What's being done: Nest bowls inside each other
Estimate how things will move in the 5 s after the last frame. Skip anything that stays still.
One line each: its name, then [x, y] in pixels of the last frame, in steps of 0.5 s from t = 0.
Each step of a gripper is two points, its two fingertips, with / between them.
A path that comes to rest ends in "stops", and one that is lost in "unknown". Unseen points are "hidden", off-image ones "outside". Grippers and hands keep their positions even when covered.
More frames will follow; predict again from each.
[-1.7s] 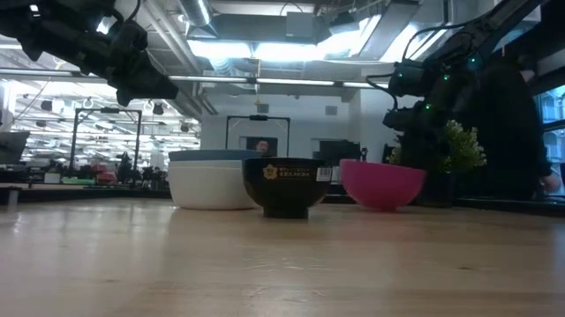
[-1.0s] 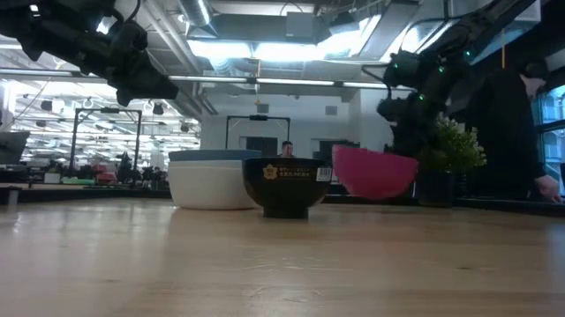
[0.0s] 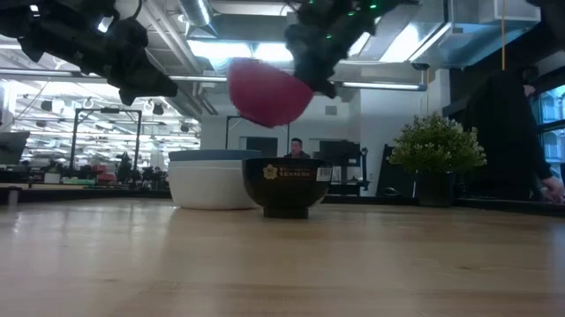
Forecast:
pink bowl: [268, 93] [252, 106] [236, 119] [227, 134] [225, 150] [224, 160] stops
robot's left gripper: [177, 92]/[178, 88] [166, 93]/[167, 89] [161, 75]/[161, 71] [161, 75]/[161, 71] [161, 76]/[161, 72] [161, 76]/[161, 72] [160, 77]/[160, 73] stops
robot's right gripper: [286, 99]/[286, 100] [250, 108]/[251, 108] [246, 126]/[246, 127] [247, 132]/[247, 132] [246, 142]/[248, 144] [238, 135]/[243, 139] [242, 92]/[247, 97] [257, 84]/[260, 89] [250, 30]/[252, 38] [245, 12]/[246, 18] [282, 28]/[282, 32]

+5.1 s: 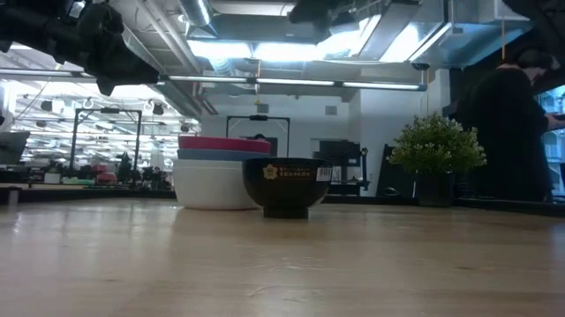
robot's right gripper: [289, 18]/[288, 22] [319, 13]/[319, 16] [377, 42]/[377, 45] [422, 63]/[421, 67] [433, 65]/[431, 69] [444, 68]/[442, 73] [477, 64]/[473, 70] [557, 86]/[555, 93] [563, 84]/[561, 99] [548, 87]/[538, 104] outside

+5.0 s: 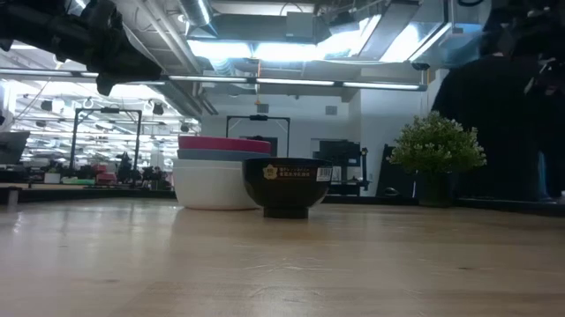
plain black bowl: hidden hidden hidden hidden hidden hidden [558, 179] [516, 129] [391, 92] [338, 107] [305, 122]
robot's right gripper: outside outside outside outside outside outside outside [508, 139]/[507, 139] [386, 108]/[386, 108] [315, 116]/[315, 116] [302, 130]/[302, 131]

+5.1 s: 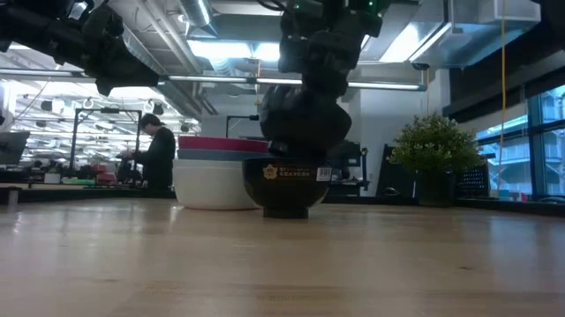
plain black bowl: [305, 123] [298, 128] [266, 97] [243, 112] hidden hidden hidden hidden hidden hidden hidden
robot's right gripper: [302, 131]/[302, 132] [297, 139]/[297, 140] [272, 102]/[272, 103] [247, 110]/[247, 110] [243, 136]/[243, 137] [237, 129]/[239, 133] [244, 64]/[244, 69] [259, 25]/[258, 33] [239, 26]/[238, 28] [294, 60]/[294, 62] [340, 68]/[339, 69]

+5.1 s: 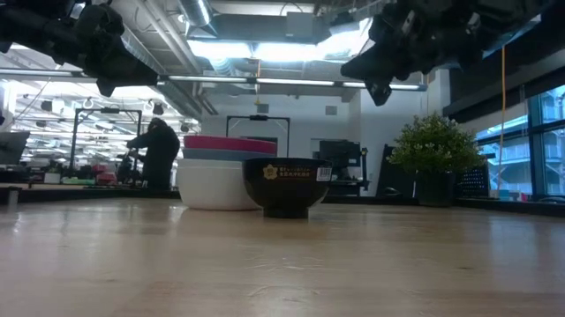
robot's left gripper: [158, 82]/[158, 77] [158, 82]/[158, 77] [160, 87]/[159, 81] [188, 39]/[185, 30] [211, 63]/[209, 55] [219, 75]/[214, 69] [252, 89]/[248, 86] [254, 122]/[248, 121] [256, 140]/[249, 141] [260, 140]/[253, 142] [256, 154]/[249, 155]
robot's right gripper: [342, 70]/[342, 72] [339, 66]/[339, 67] [331, 76]/[331, 77] [334, 87]/[334, 88] [334, 90]/[334, 92] [333, 92]/[333, 93] [336, 98]/[335, 99] [344, 110]/[343, 111] stops

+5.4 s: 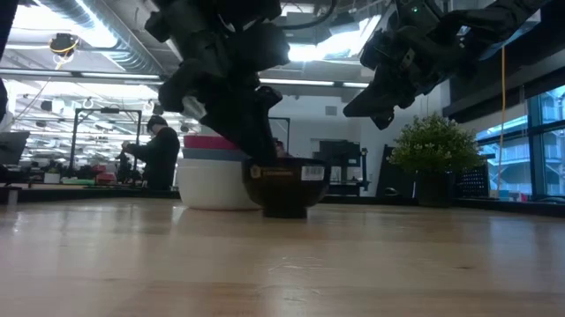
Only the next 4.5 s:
black bowl with gold label: [286, 187] [288, 187] [284, 183] [309, 149] [299, 87] [269, 93] [236, 118] [217, 133] [220, 134] [222, 135]
robot's left gripper: [271, 159]/[265, 161] [268, 162]/[263, 163] [268, 166]/[267, 166] [306, 132]/[306, 132] [298, 62]/[298, 62] [238, 75]/[238, 75] [218, 101]/[218, 101] [222, 121]/[222, 121] [234, 110]/[234, 109] [236, 40]/[236, 37]

